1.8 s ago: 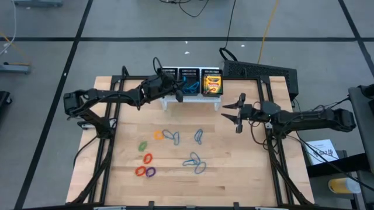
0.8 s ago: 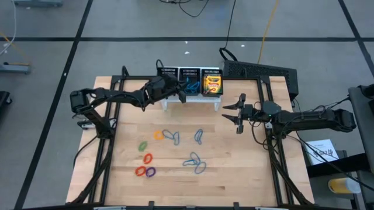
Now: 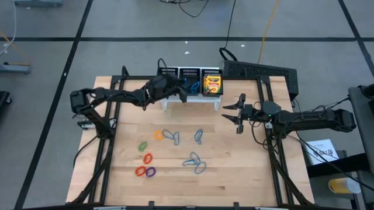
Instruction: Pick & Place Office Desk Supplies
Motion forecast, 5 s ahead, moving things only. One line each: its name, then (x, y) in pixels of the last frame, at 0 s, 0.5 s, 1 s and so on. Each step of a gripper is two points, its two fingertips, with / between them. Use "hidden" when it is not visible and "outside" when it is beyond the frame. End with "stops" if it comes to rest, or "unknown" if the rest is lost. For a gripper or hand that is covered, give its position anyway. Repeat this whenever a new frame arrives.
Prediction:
blue rubber band: (185, 83) (189, 83) (192, 84) stops
robot's left gripper: (188, 80)/(192, 84) (189, 76)/(195, 82) (188, 79)/(194, 85) (188, 81)/(194, 85) (190, 81)/(196, 86) (185, 90)/(189, 99) (170, 99)/(172, 109) (166, 101)/(168, 110) (166, 101)/(168, 109) (165, 100)/(168, 108) (168, 102)/(170, 110)
robot's right gripper: (222, 113)/(223, 107) (222, 113)/(223, 107) (222, 113)/(223, 107) (222, 113)/(223, 107) (222, 113)/(223, 107) (222, 113)/(223, 107) (219, 130)/(218, 123) (204, 157)/(203, 150) (202, 164)/(201, 158) (203, 164)/(202, 161) (202, 160)/(202, 160)

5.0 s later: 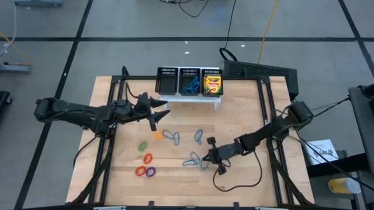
blue rubber band: (205, 164) (204, 154) (202, 145) (198, 131) (195, 110) (193, 96) (193, 91) (193, 87) stops
robot's left gripper: (168, 102)/(170, 110) (173, 105)/(176, 113) (175, 108)/(178, 116) (175, 107)/(178, 115) (175, 106)/(179, 115) (176, 104)/(179, 113) (157, 90)/(161, 98) stops
robot's right gripper: (202, 160)/(202, 160) (201, 150)/(201, 150) (200, 139)/(200, 139) (197, 127)/(197, 127) (193, 105)/(193, 105) (191, 85)/(191, 85) (193, 78)/(193, 78) (193, 78)/(193, 78) (192, 80)/(194, 75) (191, 82)/(194, 76) (195, 76)/(199, 70)

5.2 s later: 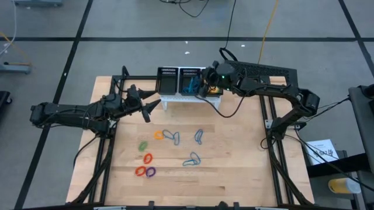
blue rubber band: (199, 135) (199, 135) (199, 135) (199, 135) (199, 135) (199, 135) (199, 135) (199, 133) (198, 131) (196, 123) (193, 113)
robot's right gripper: (194, 78)/(198, 72) (191, 87)/(192, 82) (192, 125)/(189, 120) (196, 139)/(195, 133) (199, 142)/(198, 137) (196, 141)/(196, 136) (196, 141)/(196, 140) (194, 138)/(194, 138) (194, 135)/(194, 135) (191, 126)/(191, 126) (189, 112)/(189, 112)

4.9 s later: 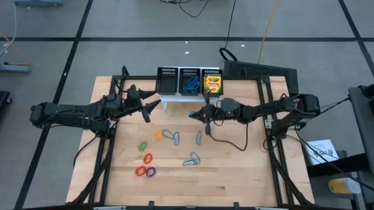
blue rubber band: (193, 115) (193, 98) (192, 87) (189, 87) stops
robot's left gripper: (157, 92)/(161, 100) (157, 92)/(161, 100) (157, 92)/(161, 100) (157, 92)/(161, 100) (157, 91)/(161, 99) (157, 91)/(161, 99) (159, 95)/(162, 103) (169, 113)/(169, 122) (177, 130)/(177, 138) (185, 141)/(185, 150) (194, 151)/(192, 161)
robot's right gripper: (189, 115)/(189, 115) (187, 94)/(187, 94) (188, 86)/(188, 86) (188, 85)/(188, 85) (186, 88)/(188, 82) (188, 87)/(190, 82) (202, 104)/(203, 97) (213, 128)/(212, 122) (213, 134)/(211, 128) stops

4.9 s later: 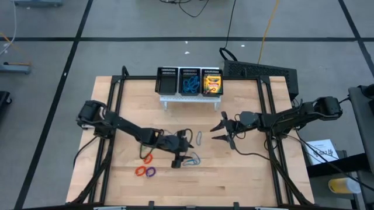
blue rubber band: (195, 158) (195, 158) (195, 158) (195, 158) (196, 158) (197, 157) (197, 156) (197, 151) (194, 134) (190, 114) (187, 94)
robot's left gripper: (193, 149)/(192, 158) (194, 155)/(192, 164) (195, 154)/(193, 163) (196, 155)/(194, 164) (194, 155)/(193, 162) (193, 159)/(193, 161) (194, 159)/(194, 159) (197, 154)/(197, 154) (195, 137)/(195, 137) (188, 116)/(188, 116) (188, 97)/(188, 97)
robot's right gripper: (211, 137)/(210, 131) (211, 136)/(210, 130) (211, 136)/(210, 130) (211, 136)/(210, 130) (211, 136)/(210, 130) (211, 136)/(210, 130) (211, 136)/(210, 130) (211, 136)/(210, 130) (211, 136)/(210, 130) (214, 133)/(213, 127) (222, 124)/(221, 118)

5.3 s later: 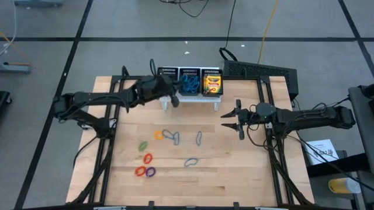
robot's left gripper: (184, 82)/(184, 82) (188, 80)/(188, 80) (188, 79)/(189, 80) (188, 78)/(190, 80) (185, 76)/(191, 84) (185, 79)/(190, 88) (159, 85)/(163, 95) (153, 92)/(158, 100) stops
robot's right gripper: (222, 123)/(221, 117) (222, 123)/(221, 117) (222, 123)/(221, 117) (222, 123)/(221, 117) (222, 123)/(221, 117) (222, 123)/(221, 117) (218, 126)/(217, 120) (202, 140)/(201, 134) (197, 136)/(196, 129) (199, 135)/(199, 130) (199, 133)/(199, 133)

